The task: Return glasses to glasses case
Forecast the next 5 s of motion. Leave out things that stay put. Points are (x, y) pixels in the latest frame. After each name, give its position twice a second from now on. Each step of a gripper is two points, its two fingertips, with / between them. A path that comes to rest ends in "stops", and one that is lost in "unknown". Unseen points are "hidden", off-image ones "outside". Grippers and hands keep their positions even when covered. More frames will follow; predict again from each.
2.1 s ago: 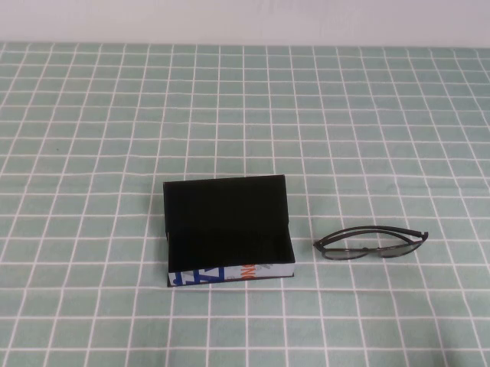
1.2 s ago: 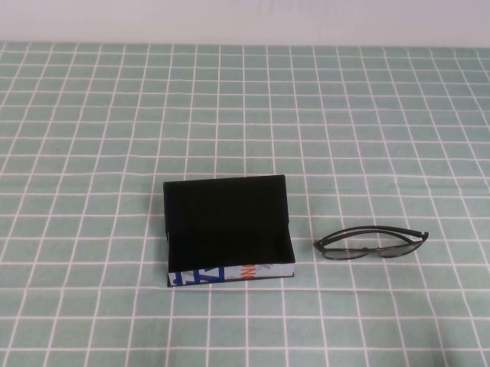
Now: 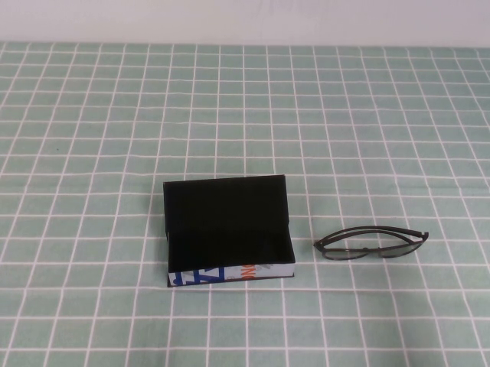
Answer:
robot's left gripper: outside outside outside outside outside outside outside outside outside (16, 297)/(16, 297) (4, 298)/(4, 298)
robot's right gripper: outside outside outside outside outside (437, 164)/(437, 164) (407, 112)/(407, 112) (404, 144)/(404, 144) (383, 201)/(383, 193) (382, 263)/(382, 221) (365, 256)/(367, 214)

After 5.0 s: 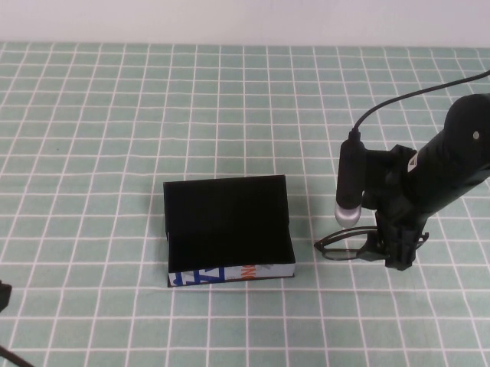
black-framed glasses: (371, 242) (371, 242) (371, 242) (372, 241) (373, 239) (370, 233) (361, 221) (327, 218) (256, 230) (229, 238) (222, 242)
robot's right gripper: (365, 256)/(367, 214) (375, 264)/(373, 223) (372, 270)/(370, 230) (375, 262)/(374, 235) (375, 259)/(374, 238) (376, 250)/(376, 229) (371, 252)/(371, 230) (328, 217)/(330, 195) (254, 240)/(251, 216) (229, 245)/(226, 221) (230, 250)/(227, 227)

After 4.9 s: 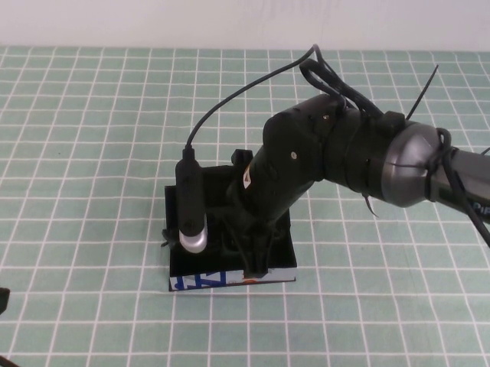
black-framed glasses: (220, 240) (228, 250) (230, 252) (230, 254) (231, 255) (232, 257) (232, 257) (232, 257) (231, 260) (231, 260) (232, 264)
robot's left gripper: (0, 297)/(0, 297) (1, 301)/(1, 301) (1, 301)/(1, 301) outside (150, 275)/(150, 275) (219, 302)/(219, 302) (213, 302)/(213, 302) (206, 293)/(206, 293) (207, 297)/(207, 297) stops
robot's right gripper: (228, 248)/(225, 225) (235, 259)/(232, 229) (230, 239)/(229, 208) (219, 178)/(220, 178) (281, 147)/(281, 147) (276, 152)/(276, 152) (273, 168)/(273, 168) (268, 171)/(268, 171) (255, 181)/(255, 181) (264, 174)/(264, 174) (263, 189)/(263, 189)

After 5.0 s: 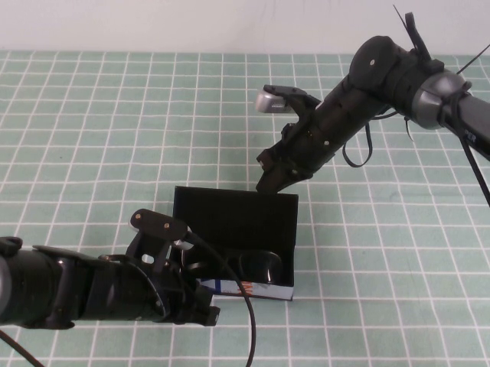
black glasses case: (233, 242) (232, 246) (230, 250) (229, 255) stops
robot's left gripper: (207, 298)/(207, 298) (207, 298)/(207, 298) (206, 298)/(206, 298) (206, 298)/(206, 298) (212, 276)/(212, 276) (157, 277)/(157, 277) (32, 338)/(32, 338) (18, 268)/(18, 268) (26, 252)/(26, 252) (26, 252)/(26, 252) (28, 228)/(28, 228)
robot's right gripper: (263, 189)/(263, 189) (239, 185)/(239, 185) (233, 224)/(233, 224) (253, 269)/(253, 269) (253, 260)/(253, 260) (280, 129)/(280, 129) (459, 43)/(459, 43) outside outside stops

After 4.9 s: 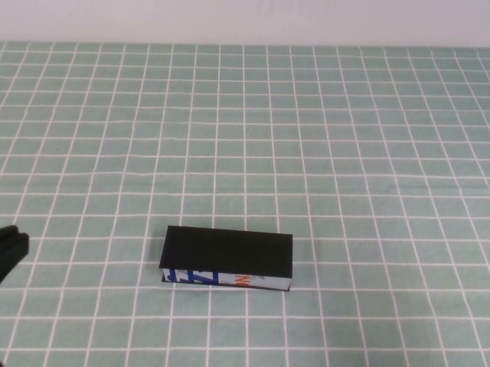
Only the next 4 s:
robot's left gripper: (23, 242)/(23, 242) outside outside outside stops

